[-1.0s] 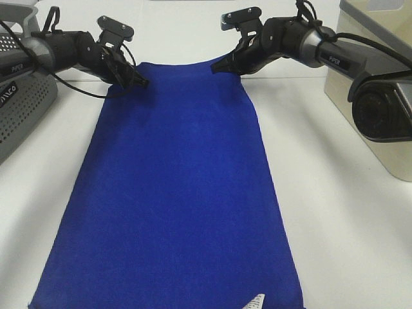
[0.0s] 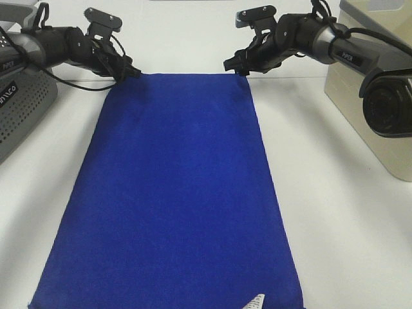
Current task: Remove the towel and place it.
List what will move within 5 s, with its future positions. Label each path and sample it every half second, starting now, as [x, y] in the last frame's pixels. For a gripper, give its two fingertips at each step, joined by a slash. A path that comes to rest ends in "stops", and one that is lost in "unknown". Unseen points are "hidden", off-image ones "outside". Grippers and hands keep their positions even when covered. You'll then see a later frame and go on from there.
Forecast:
left gripper: [137, 77]/[140, 72] [107, 49]/[125, 46] [70, 6]/[109, 9] outside outside outside outside outside outside outside outside
right gripper: [226, 68]/[241, 75] [242, 35]/[261, 42] [261, 6]/[298, 3] outside outside outside outside outside outside outside outside

